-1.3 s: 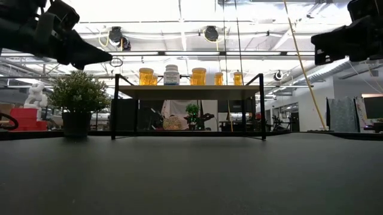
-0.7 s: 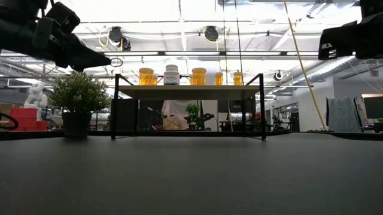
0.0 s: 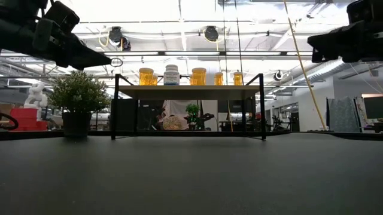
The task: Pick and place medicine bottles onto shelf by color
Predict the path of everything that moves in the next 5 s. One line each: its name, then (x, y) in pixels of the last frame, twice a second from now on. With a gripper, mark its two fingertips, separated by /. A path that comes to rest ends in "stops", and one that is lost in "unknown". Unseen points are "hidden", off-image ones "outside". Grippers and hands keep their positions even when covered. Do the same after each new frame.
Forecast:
left gripper: (111, 62)/(82, 70) (109, 58)/(83, 68) (101, 51)/(81, 66) (98, 63)/(80, 75) (92, 54)/(78, 72) (87, 56)/(74, 72) (86, 49)/(74, 68) (85, 44)/(73, 64) stops
right gripper: (308, 41)/(313, 61) (302, 48)/(313, 66) stops

